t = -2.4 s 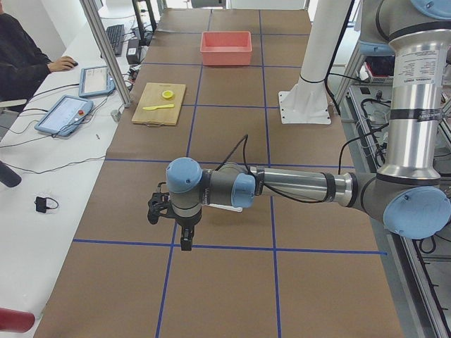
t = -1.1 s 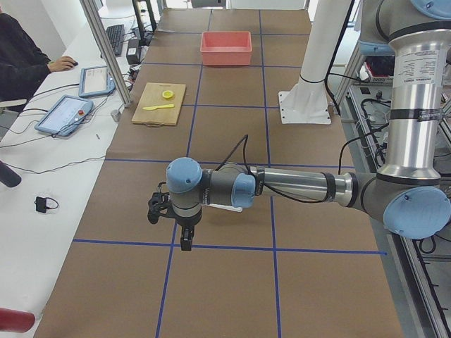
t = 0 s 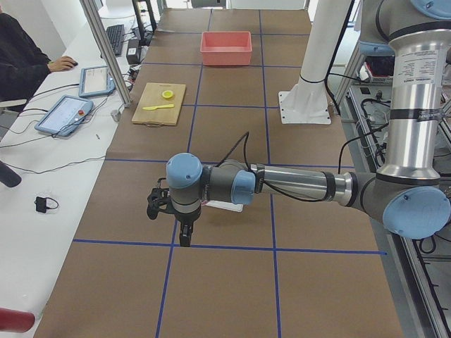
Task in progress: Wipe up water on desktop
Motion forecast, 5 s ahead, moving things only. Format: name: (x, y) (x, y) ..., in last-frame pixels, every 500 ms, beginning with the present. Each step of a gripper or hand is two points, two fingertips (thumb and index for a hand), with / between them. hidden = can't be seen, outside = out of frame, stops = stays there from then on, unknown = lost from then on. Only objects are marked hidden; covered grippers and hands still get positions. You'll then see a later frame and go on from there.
grey and pink cloth: (207, 188) (207, 188) (207, 188) (207, 188) (207, 188) (207, 188) (207, 187) (202, 175) (195, 160) (187, 143) (179, 123)
person's hand: (70, 60)/(78, 63) (70, 60)/(78, 63) (63, 62)/(70, 65) (55, 63)/(61, 66) (50, 65)/(54, 67) stops
robot's left gripper: (187, 243)/(191, 217) (177, 217)/(183, 193) (182, 192)/(184, 170) (193, 184)/(196, 164) (198, 184)/(201, 165) (203, 187)/(205, 170) (204, 182)/(205, 177) (207, 180)/(207, 179) (198, 162)/(198, 161) (182, 129)/(182, 128) (175, 110)/(174, 109)
robot's right gripper: (219, 4)/outside (219, 3)/outside (219, 3)/outside (218, 3)/outside (218, 3)/outside (218, 3)/outside (218, 4)/outside (217, 4)/outside (217, 5)/outside (211, 9)/(211, 5) (207, 22)/(203, 19)

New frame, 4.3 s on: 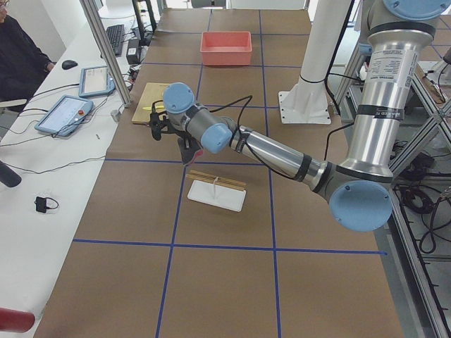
grey and pink cloth: (190, 150) (182, 130) (180, 117) (187, 105) (200, 92) (209, 83) (212, 80) (216, 76) (217, 76) (218, 76) (215, 72)
robot's left gripper: (187, 139)/(187, 138) (177, 115)/(177, 114) (177, 104)/(177, 103) (189, 93)/(189, 92) (201, 82)/(200, 81) (206, 73)/(205, 72) (207, 70)/(206, 69) (211, 68)/(210, 67) (213, 69)/(212, 69) (213, 70)/(212, 69) (210, 73)/(207, 66)
robot's right gripper: (213, 7)/(214, 2) (209, 19)/(205, 15) (199, 25)/(194, 21) (199, 34)/(191, 30) (209, 52)/(198, 48) (216, 63)/(205, 58) (222, 68)/(210, 63) (225, 73)/(213, 67) (223, 73)/(216, 70) (220, 71)/(220, 71) (220, 70)/(220, 70)

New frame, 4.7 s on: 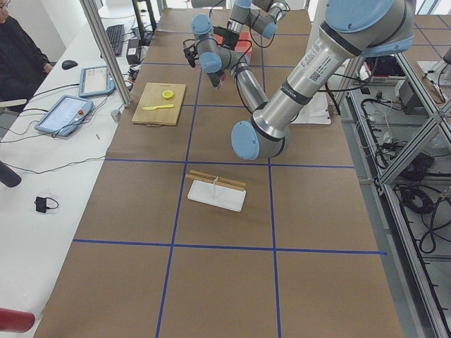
grey and pink cloth: (218, 76) (213, 68) (209, 59) (205, 55) (201, 61) (199, 67) (211, 76) (223, 86) (237, 91) (249, 95) (237, 91)
robot's left gripper: (212, 70)/(212, 69) (208, 77)/(203, 66) (199, 86)/(192, 69) (186, 98)/(181, 79) (179, 111)/(176, 91) (177, 116)/(174, 96) (171, 131)/(171, 110) (164, 148)/(168, 127) (163, 155)/(167, 133) stops
robot's right gripper: (220, 71)/(220, 71) (221, 69)/(221, 69) (214, 60)/(214, 60) (202, 50)/(202, 50) (196, 52)/(195, 52) (199, 59)/(198, 59) (212, 72)/(212, 72) (228, 82)/(228, 82) (245, 89)/(245, 89) (251, 90)/(251, 90) (233, 87)/(233, 86)

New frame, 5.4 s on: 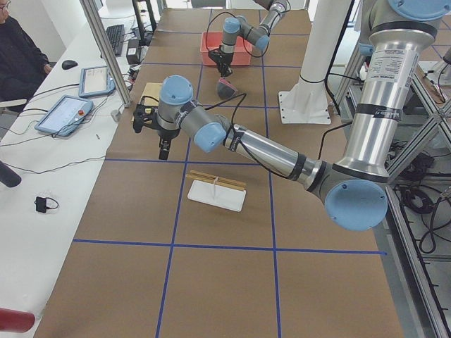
grey and pink cloth: (226, 88) (220, 86) (213, 84) (207, 82) (218, 84) (232, 86) (240, 86) (232, 84) (220, 80) (209, 76) (204, 63)
robot's left gripper: (162, 157)/(165, 135) (162, 167)/(164, 145) (167, 200)/(171, 177) (177, 221)/(182, 198) (176, 233)/(181, 209) (176, 235)/(180, 211) (175, 235)/(179, 211) stops
robot's right gripper: (221, 81)/(221, 81) (209, 71)/(209, 71) (204, 67)/(204, 67) (210, 74)/(210, 74) (224, 79)/(224, 79) (242, 78)/(242, 78) (242, 80)/(242, 80) (230, 78)/(230, 78) (218, 75)/(218, 75) (207, 70)/(207, 70) (197, 53)/(197, 53)

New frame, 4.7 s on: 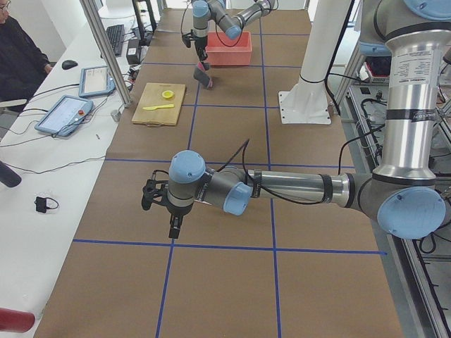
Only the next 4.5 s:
grey and pink cloth: (203, 75) (205, 52) (207, 32) (212, 41) (217, 50) stops
robot's left gripper: (173, 233)/(178, 209) (173, 233)/(178, 208) (173, 233)/(178, 208) (173, 233)/(178, 208) (173, 232)/(178, 208) (174, 233)/(178, 208) (185, 249)/(190, 223) (195, 253)/(197, 228) stops
robot's right gripper: (202, 65)/(201, 64) (197, 37)/(197, 37) (212, 22)/(212, 22) (219, 27)/(219, 27) (215, 28)/(213, 25) (212, 21)/(210, 14) (216, 10)/(216, 5) (222, 7)/(223, 2) stops

